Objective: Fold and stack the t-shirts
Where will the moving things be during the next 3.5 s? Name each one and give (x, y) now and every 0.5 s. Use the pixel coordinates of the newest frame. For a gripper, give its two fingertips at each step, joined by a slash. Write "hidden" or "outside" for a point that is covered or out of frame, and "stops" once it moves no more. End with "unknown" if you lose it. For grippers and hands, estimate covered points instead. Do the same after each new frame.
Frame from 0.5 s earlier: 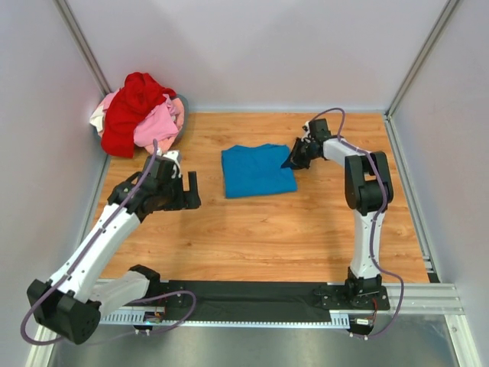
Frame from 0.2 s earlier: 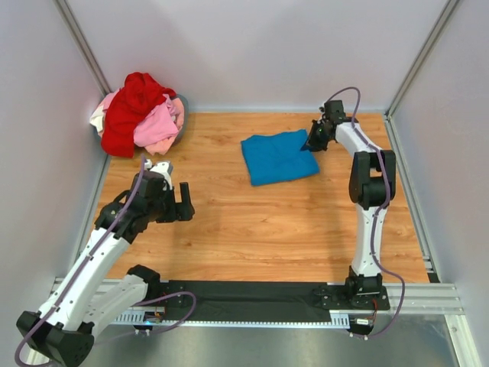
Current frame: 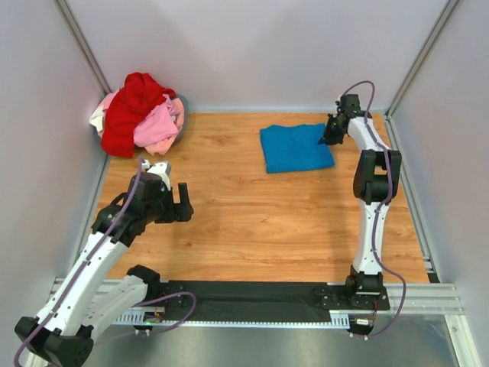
folded blue t-shirt: (296, 148) (317, 139) (337, 130) (346, 126) stops
robot's left gripper: (167, 211)/(192, 210) (168, 211)/(194, 210) (169, 212)/(194, 211) (168, 211)/(194, 211) (166, 210)/(192, 210) (161, 208)/(188, 208) (146, 200)/(174, 195) (138, 188)/(166, 185)
robot's right gripper: (322, 144)/(322, 144) (353, 132)/(353, 132) (370, 121)/(371, 121) (369, 115)/(390, 124) (365, 80)/(387, 94) (298, 170)/(320, 173) (306, 197)/(326, 197) (310, 196)/(326, 198)

